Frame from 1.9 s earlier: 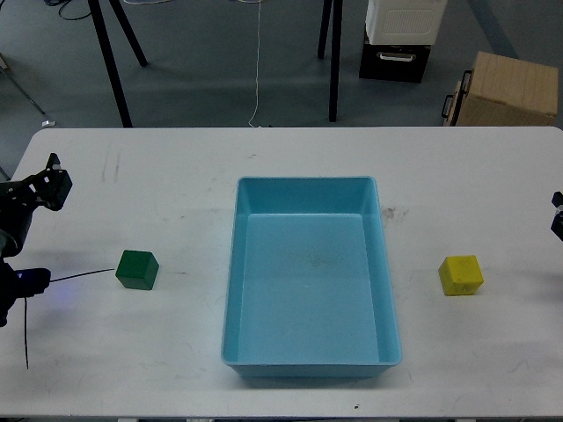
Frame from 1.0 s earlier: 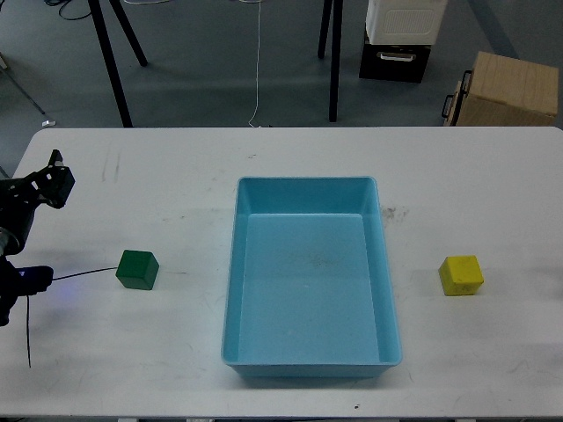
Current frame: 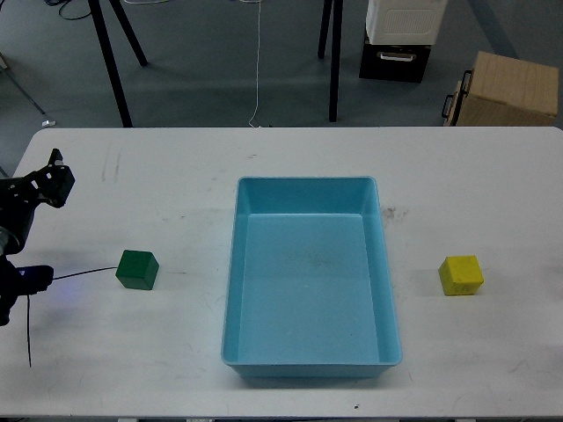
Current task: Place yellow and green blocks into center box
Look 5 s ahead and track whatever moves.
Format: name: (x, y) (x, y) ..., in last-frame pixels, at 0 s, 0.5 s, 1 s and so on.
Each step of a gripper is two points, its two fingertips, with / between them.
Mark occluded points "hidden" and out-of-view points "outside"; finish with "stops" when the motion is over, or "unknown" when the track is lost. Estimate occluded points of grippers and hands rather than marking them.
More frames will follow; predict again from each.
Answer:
robot's left gripper: outside/(59, 152) (0, 154)/(60, 151) outside/(59, 152) outside/(59, 151) (0, 155)/(60, 152) (0, 155)/(60, 152) (6, 158)/(65, 154) (7, 158)/(65, 155) (6, 163)/(64, 160) stops
robot's right gripper: outside outside outside outside outside outside outside outside outside (476, 200)/(520, 213) (460, 239)/(503, 252)

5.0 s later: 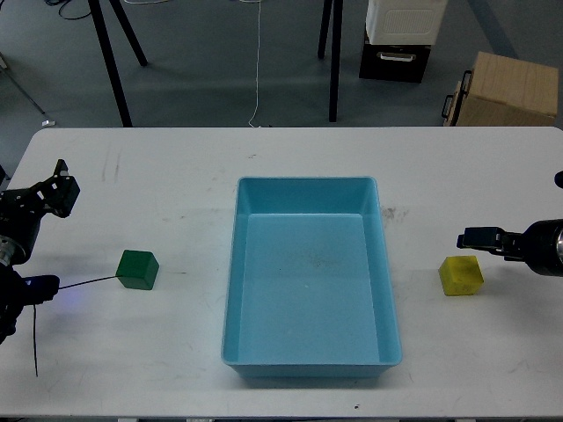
yellow block: (461, 275) (461, 275) (461, 275) (461, 275) (459, 275) (458, 275) (455, 275) (452, 262) (424, 211) (374, 219) (337, 226)
robot's left gripper: (6, 166)/(64, 162) (5, 166)/(64, 163) (10, 171)/(68, 167) (9, 173)/(67, 169) (8, 177)/(65, 172) (8, 177)/(65, 173) (8, 182)/(64, 177) (9, 185)/(65, 179) (9, 185)/(66, 180) (10, 192)/(65, 186) (7, 192)/(63, 187)
robot's right gripper: (459, 239)/(502, 252) (449, 242)/(491, 256) (446, 238)/(487, 254) (432, 265)/(473, 280) (428, 268)/(468, 283) (428, 267)/(469, 282) (432, 267)/(465, 280) (432, 270)/(453, 278) (415, 191)/(432, 206) (350, 218)/(368, 231) (309, 222)/(332, 238)

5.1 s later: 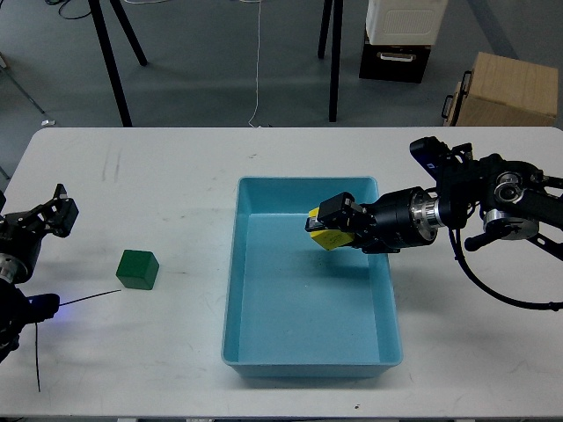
yellow block: (333, 227) (263, 231) stops
robot's right gripper: (307, 217)/(338, 240) (309, 210)/(343, 236) (361, 149)/(391, 181) outside/(500, 68) outside outside outside/(533, 223) (545, 215)/(498, 239) (546, 189)/(496, 200) stops

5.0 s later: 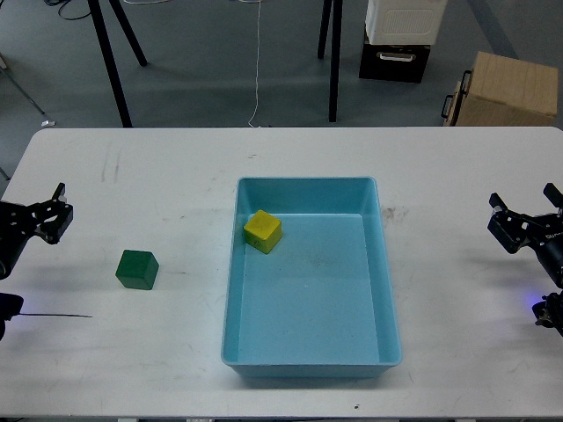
robot's left gripper: (2, 172)/(63, 186) (27, 125)/(61, 181) (51, 138)/(62, 186) (144, 188)/(135, 219) (114, 187)/(92, 208) (139, 179)/(121, 197) (130, 145)/(115, 165) (137, 222)/(101, 219) (141, 242)/(104, 238) (145, 264)/(108, 257) (144, 263)/(107, 255)
robot's right gripper: (547, 188)/(496, 196) (551, 195)/(500, 204) (550, 195)/(499, 205) (556, 198)/(504, 208) (555, 199)/(504, 208) (558, 200)/(507, 210) (560, 201)/(509, 211) stops

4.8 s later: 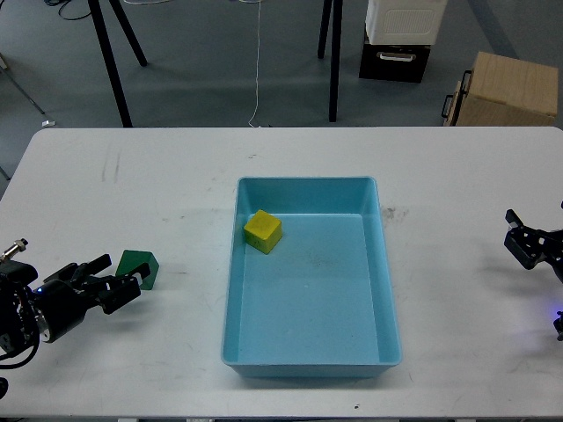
green block: (137, 270) (137, 270) (137, 270) (137, 270) (136, 265) (81, 266) (89, 217) (167, 208) (281, 237) (314, 245) (332, 249)
robot's left gripper: (142, 264)/(105, 256) (144, 264)/(107, 256) (150, 275)/(113, 266) (149, 269)/(119, 262) (141, 268)/(126, 264) (104, 269)/(88, 263) (89, 210)/(74, 193) (193, 230)/(184, 207) (289, 250)/(282, 227) (323, 268)/(312, 231) (336, 277)/(320, 225)
robot's right gripper: outside/(512, 212) outside/(513, 212) outside/(516, 212) outside/(516, 213) outside/(516, 213) outside/(514, 213) outside/(513, 219) outside/(516, 227) outside/(527, 237) outside/(527, 234) outside/(529, 230)

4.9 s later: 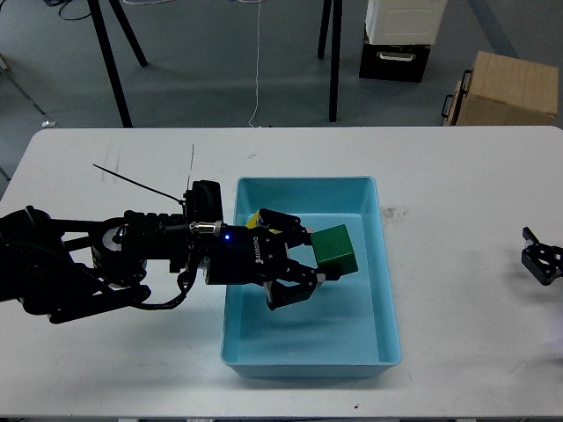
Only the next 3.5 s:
green block: (334, 251) (325, 242) (320, 238) (323, 255) (327, 277) stops
robot's left gripper: (334, 277)/(319, 225) (332, 268)/(316, 222) (322, 240)/(314, 219) (335, 250)/(315, 203) (314, 159)/(282, 131) (87, 1)/(117, 48) (34, 116)/(90, 135) (68, 175)/(124, 183)
robot's right gripper: outside/(529, 230) outside/(529, 229) outside/(529, 229) outside/(529, 228) outside/(528, 227) outside/(521, 221) outside/(513, 214) (547, 189)/(497, 193)

